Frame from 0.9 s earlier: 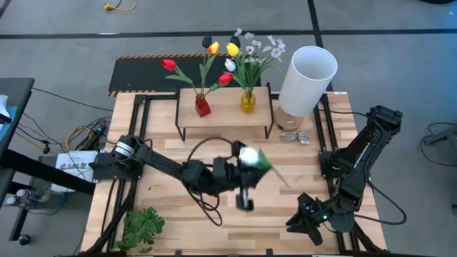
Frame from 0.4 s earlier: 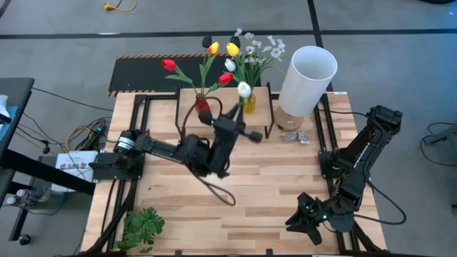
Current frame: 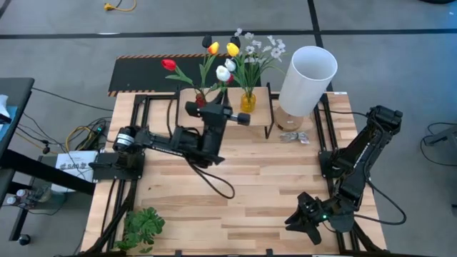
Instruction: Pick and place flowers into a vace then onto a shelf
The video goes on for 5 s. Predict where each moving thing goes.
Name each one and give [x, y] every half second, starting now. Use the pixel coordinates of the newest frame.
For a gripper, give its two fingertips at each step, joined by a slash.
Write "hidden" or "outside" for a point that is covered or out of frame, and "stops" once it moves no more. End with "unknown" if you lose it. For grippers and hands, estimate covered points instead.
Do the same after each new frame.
white tulip with green stem: [223, 93] [194, 83] [190, 80] [193, 78] [196, 78] [197, 83] [198, 88] stops
robot's left gripper: [224, 87]/[224, 88] [195, 85]/[195, 85] [185, 72]/[185, 72] [191, 69]/[192, 69] [195, 74]/[195, 74] [193, 75]/[195, 75] [191, 77]/[199, 78] [185, 84]/[194, 85] [196, 110]/[205, 112] [227, 183]/[229, 190] [212, 220]/[208, 222]
robot's right gripper: [286, 229]/[285, 224] [284, 227]/[284, 222] [280, 223]/[280, 218] [280, 223]/[280, 218] [280, 223]/[280, 218] [280, 223]/[280, 218] [280, 223]/[280, 218] [280, 223]/[280, 218] [281, 224]/[280, 220] [288, 236]/[287, 231] [294, 248]/[293, 248]

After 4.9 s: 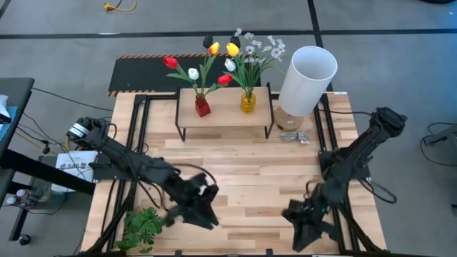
robot's left gripper: [218, 224]/[214, 227] [170, 157]/[170, 157] [114, 100]/[114, 100] [105, 96]/[105, 96] [114, 107]/[114, 107] [134, 120]/[134, 120] [150, 130]/[150, 130] [168, 141]/[168, 141] [177, 151]/[177, 151] stops
robot's right gripper: [297, 253]/[294, 251] [291, 193]/[290, 193] [324, 121]/[324, 121] [335, 119]/[335, 119] [329, 124]/[329, 124] [313, 134]/[313, 134] [307, 138]/[307, 138] [296, 145]/[296, 145] [284, 157]/[284, 157] stops

